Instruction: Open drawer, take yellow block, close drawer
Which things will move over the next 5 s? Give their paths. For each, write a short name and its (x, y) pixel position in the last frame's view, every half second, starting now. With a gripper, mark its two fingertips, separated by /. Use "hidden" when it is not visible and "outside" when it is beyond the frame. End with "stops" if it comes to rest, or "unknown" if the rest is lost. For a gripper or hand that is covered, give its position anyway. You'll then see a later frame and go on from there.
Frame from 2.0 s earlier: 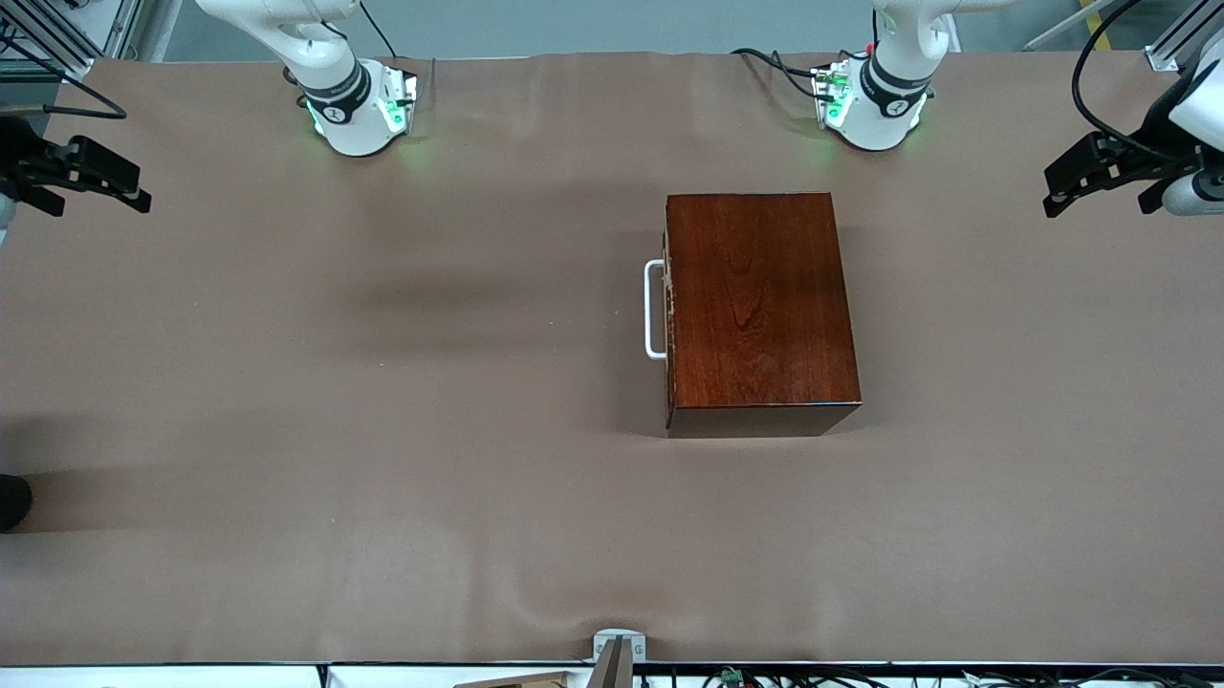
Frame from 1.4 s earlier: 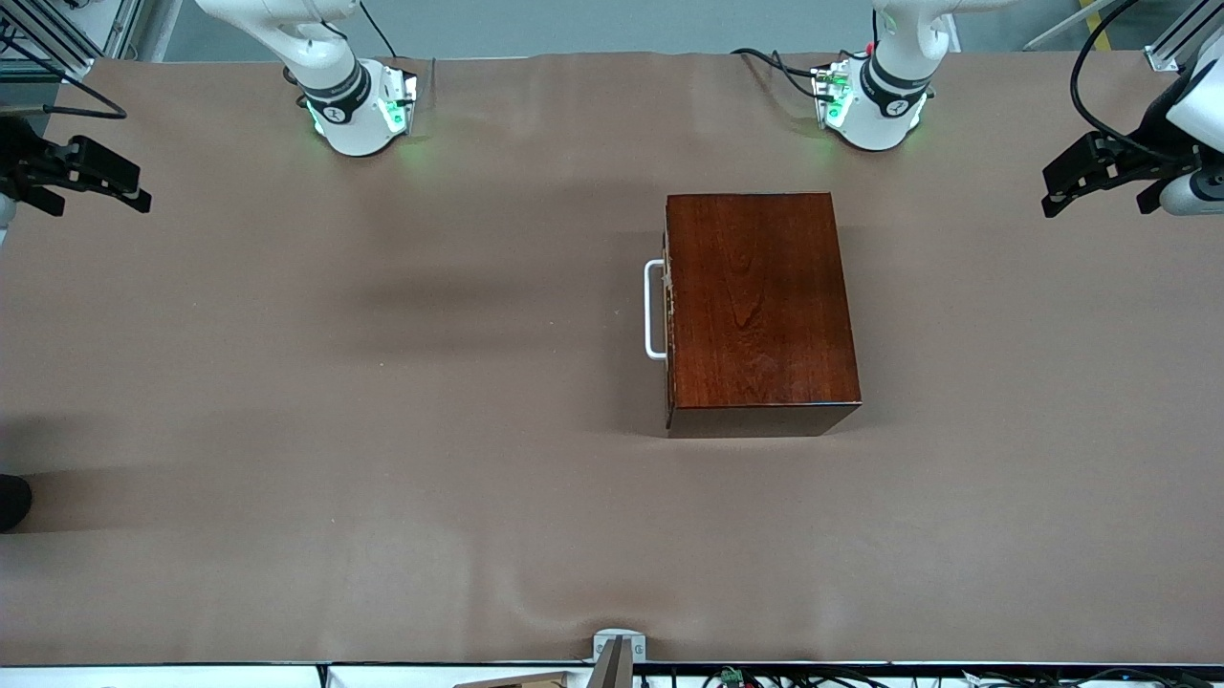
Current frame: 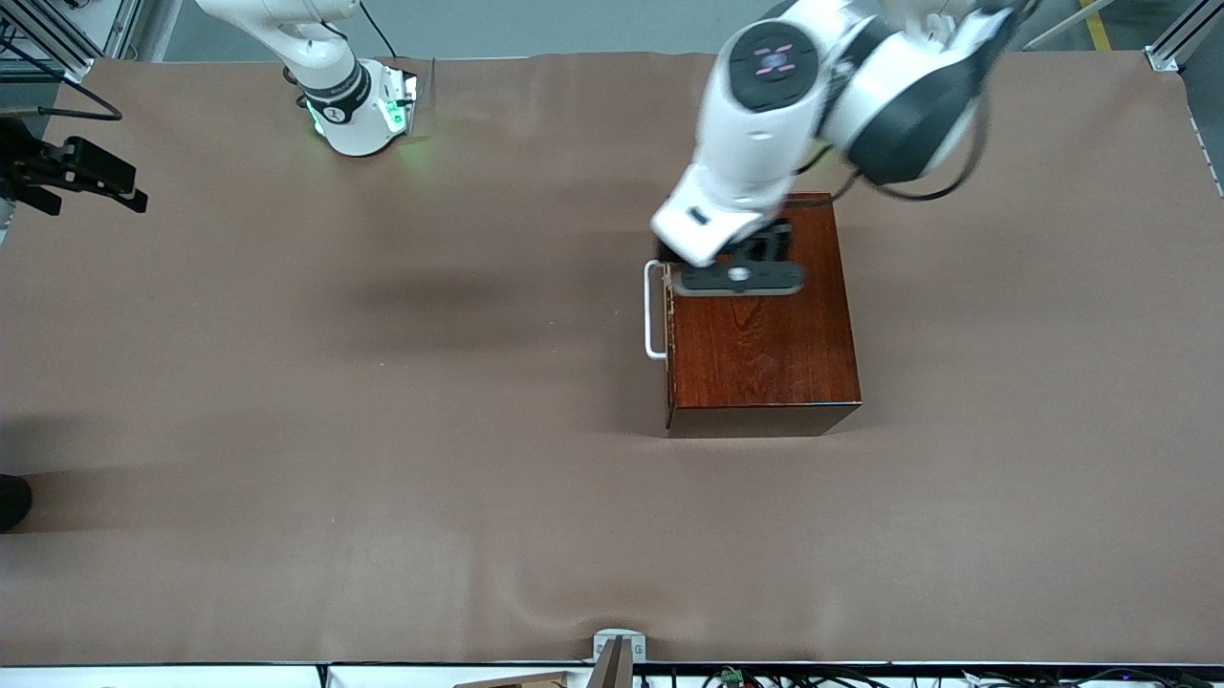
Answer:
wooden drawer with white handle: (742, 313) (742, 313) (742, 313) (742, 313) (734, 313) (714, 313) (697, 313) (691, 313) stops
yellow block: hidden hidden hidden hidden hidden (673, 292) (657, 292) (652, 292) stops
robot's left gripper: (680, 270)/(749, 269) (600, 300)/(661, 297) (586, 306)/(640, 302) (601, 320)/(651, 315) (596, 327)/(647, 320) (562, 332)/(614, 322) (551, 333)/(603, 323) (546, 335)/(598, 323) (541, 332)/(593, 322) stops
robot's right gripper: (62, 207)/(142, 205) (62, 207)/(142, 205) (62, 207)/(142, 205) (60, 207)/(140, 205) (58, 207)/(137, 205) (58, 207)/(137, 205) (57, 208)/(136, 206) (56, 208)/(135, 207) (57, 210)/(136, 209) (58, 216)/(136, 215) (65, 238)/(142, 238)

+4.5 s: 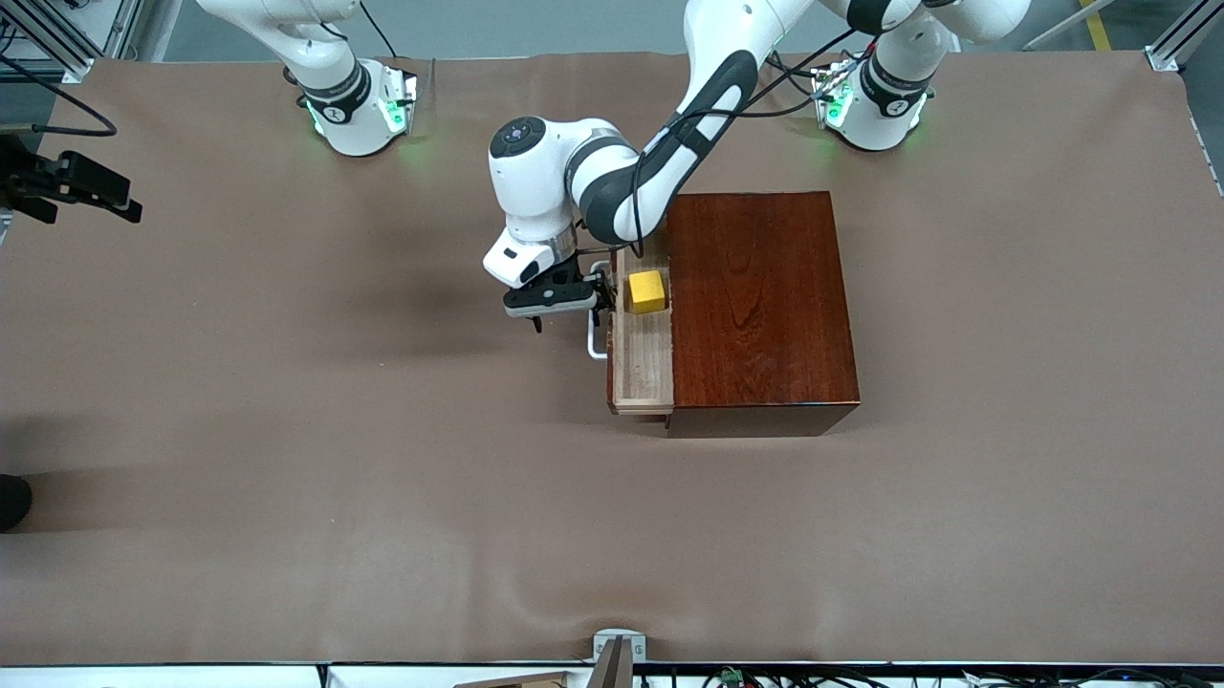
wooden drawer with white handle: (685, 313) (685, 313) (685, 313) (684, 313) (678, 313) (661, 313) stops
yellow block: (646, 292) (646, 292) (646, 292) (646, 292) (640, 292) (623, 292) stops
robot's left gripper: (540, 328)/(592, 322) (540, 324)/(592, 320) (540, 320)/(592, 318) (539, 321)/(592, 318) (535, 318)/(588, 317) (515, 316)/(569, 316) (508, 315)/(562, 316) (515, 316)/(573, 314) (591, 315)/(657, 302) (779, 318)/(856, 296) (910, 293)/(993, 272)
robot's right gripper: (58, 216)/(136, 215) (65, 238)/(142, 238) (68, 245)/(144, 245) (65, 247)/(140, 248) (68, 247)/(144, 247) (69, 247)/(145, 248) (76, 240)/(150, 246) (98, 236)/(170, 249) (166, 223)/(233, 251) (243, 217)/(301, 253) (317, 211)/(368, 256)

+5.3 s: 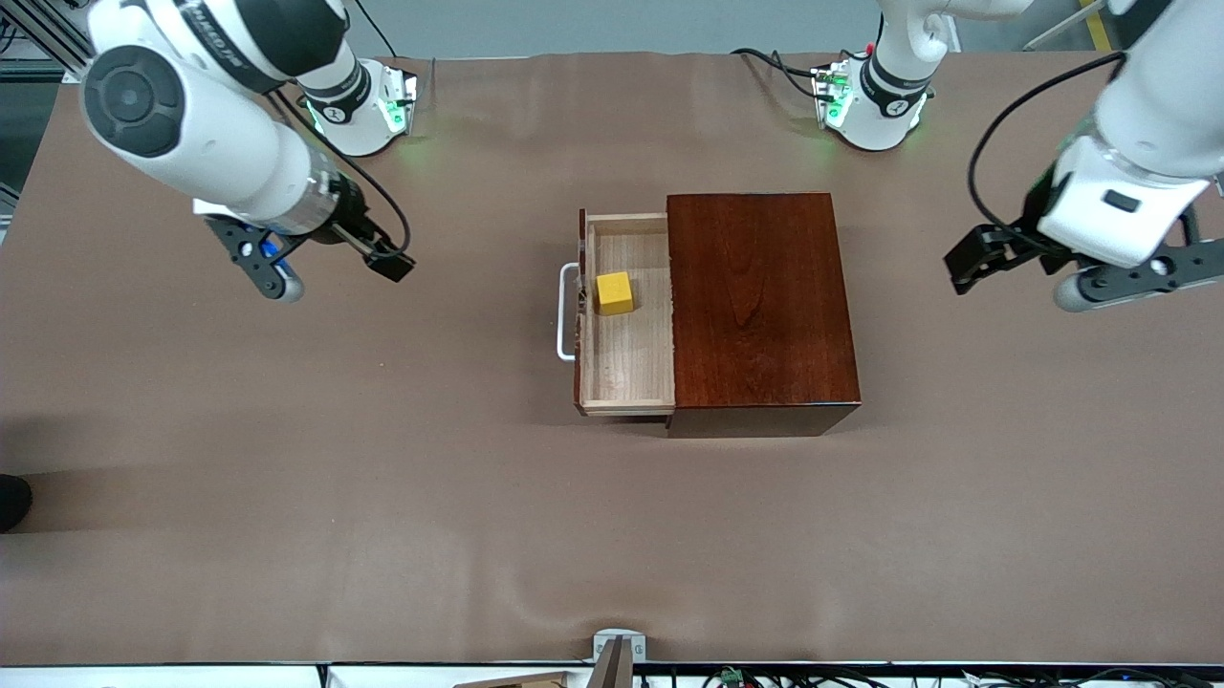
yellow block: (614, 292) (614, 292) (614, 292) (614, 292) (614, 292) (614, 292) (614, 292) (614, 292) (613, 292) (599, 292) (572, 290)
robot's left gripper: (958, 288)/(1040, 269) (1000, 253)/(1080, 237) (1007, 232)/(1088, 220) (1035, 233)/(1117, 223) (1034, 233)/(1116, 224) (1034, 234)/(1116, 224) (1037, 234)/(1118, 223) (1037, 234)/(1118, 223) (1038, 233)/(1120, 223) (1000, 226)/(1084, 221) (905, 215)/(987, 213)
robot's right gripper: (363, 214)/(406, 264) (427, 217)/(455, 274) (473, 212)/(492, 271) (542, 223)/(554, 281) (576, 236)/(581, 291) (606, 249)/(608, 301) (607, 259)/(610, 309) (609, 265)/(611, 306) (612, 274)/(613, 304) (600, 281)/(599, 313) (564, 279)/(568, 312)

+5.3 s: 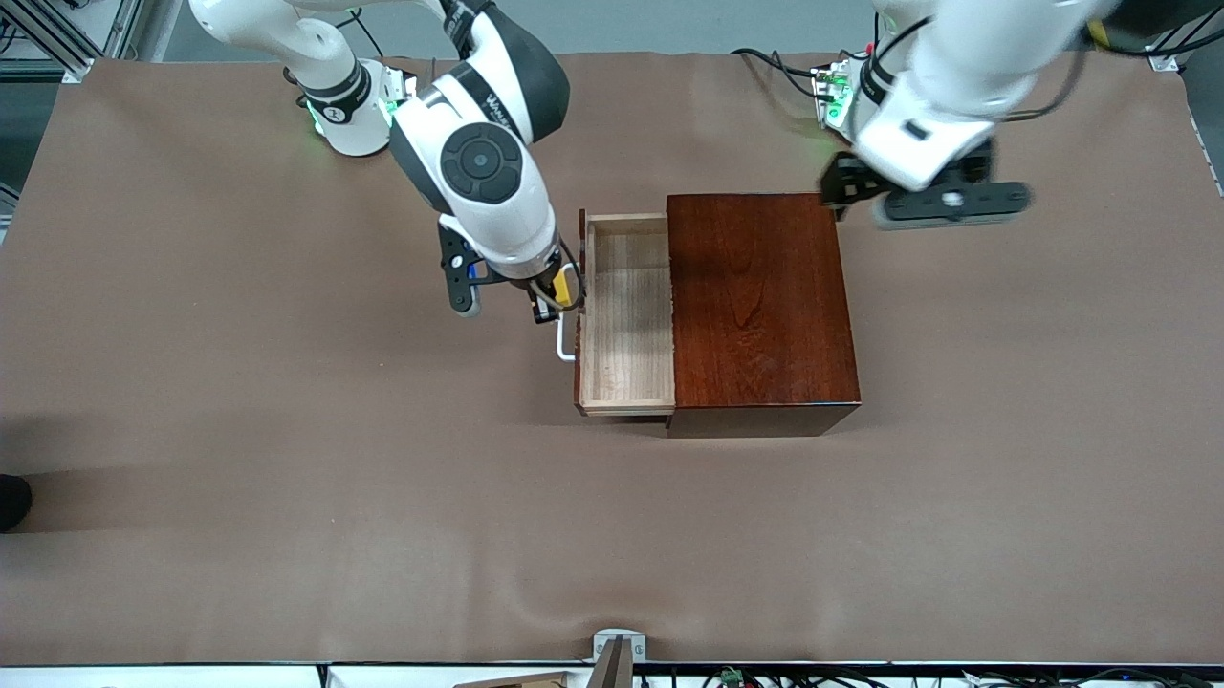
wooden drawer with white handle: (654, 313) (654, 313) (654, 313) (654, 313) (654, 313) (656, 313) (673, 313) (727, 313) (742, 313) stops
yellow block: (553, 290) (517, 312) (465, 329) (414, 337) (363, 346) (319, 355) (289, 364) (264, 369) stops
robot's left gripper: (832, 216)/(910, 210) (685, 228)/(753, 218) (598, 258)/(659, 239) (533, 297)/(583, 271) (501, 311)/(543, 282) (509, 322)/(549, 292) (533, 325)/(570, 290) (602, 334)/(632, 291) (610, 337)/(638, 293) (552, 336)/(589, 297) (616, 336)/(666, 293)
robot's right gripper: (543, 277)/(550, 310) (503, 296)/(517, 328) (446, 319)/(467, 345) (390, 338)/(417, 358) (344, 348)/(372, 364) (299, 352)/(328, 363) (264, 362)/(293, 368) (238, 366)/(267, 369) (247, 368)/(275, 371) (247, 367)/(276, 370) (234, 365)/(282, 370)

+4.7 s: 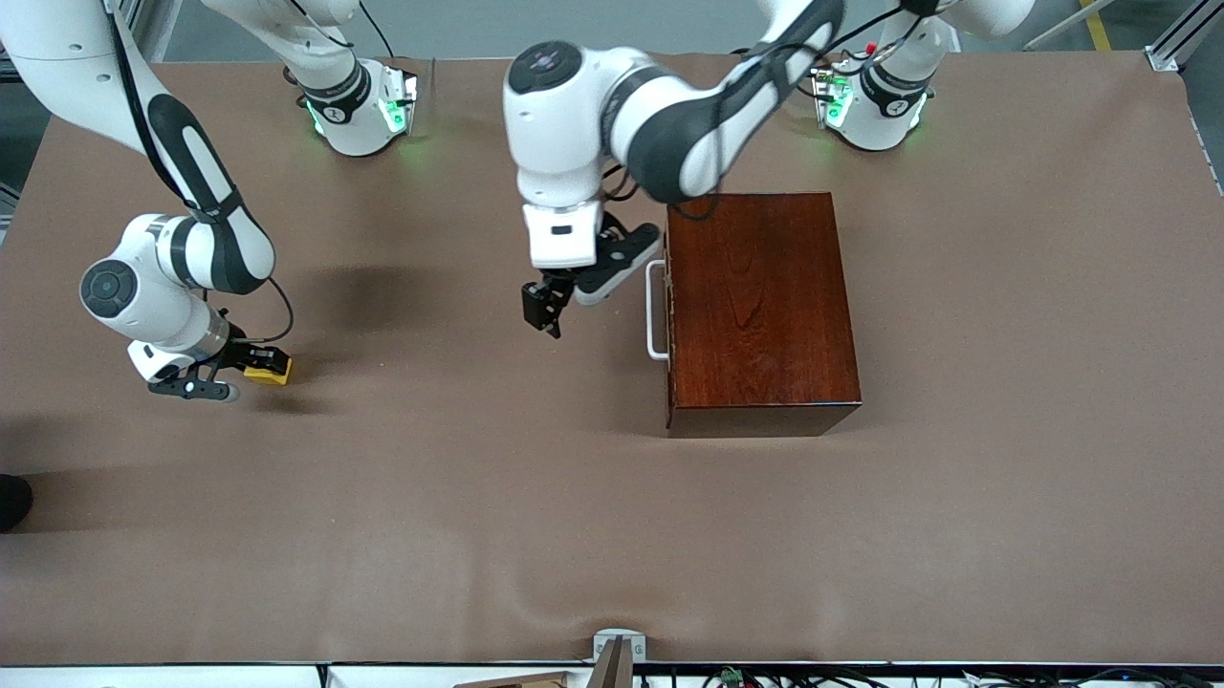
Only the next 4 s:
robot's left gripper: (554, 334)/(598, 296) (678, 320)/(732, 277) (846, 301)/(918, 268) (974, 281)/(1056, 263) (999, 264)/(1081, 251) (994, 233)/(1076, 225) (1015, 224)/(1100, 221) (1009, 223)/(1093, 226) (1006, 222)/(1089, 226)
robot's right gripper: (244, 366)/(278, 370) (235, 361)/(283, 365) (212, 357)/(265, 360) (177, 340)/(235, 344) (158, 324)/(223, 326) (139, 297)/(210, 296) (122, 253)/(196, 251) (86, 228)/(168, 224) (69, 223)/(154, 218)

